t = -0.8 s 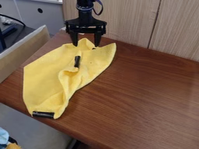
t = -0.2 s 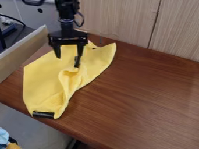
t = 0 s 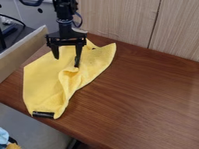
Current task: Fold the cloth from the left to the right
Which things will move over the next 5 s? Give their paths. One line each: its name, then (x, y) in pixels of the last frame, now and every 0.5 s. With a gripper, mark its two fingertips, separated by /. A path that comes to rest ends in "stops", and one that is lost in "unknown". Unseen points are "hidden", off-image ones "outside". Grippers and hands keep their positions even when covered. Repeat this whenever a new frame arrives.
yellow cloth: (63, 75) (63, 75) (63, 75) (62, 75) (62, 75) (60, 75) (59, 75) (64, 81) (71, 87) (72, 88) (73, 90)
black robot gripper: (57, 59)/(78, 58) (44, 55)/(64, 53) (42, 58)/(58, 57) (40, 61)/(51, 60) (37, 64)/(44, 64) (38, 61)/(45, 61) (39, 58)/(45, 58) (55, 63)/(61, 64) (77, 77)/(83, 78) (79, 83)/(88, 87) (80, 90)/(93, 95)

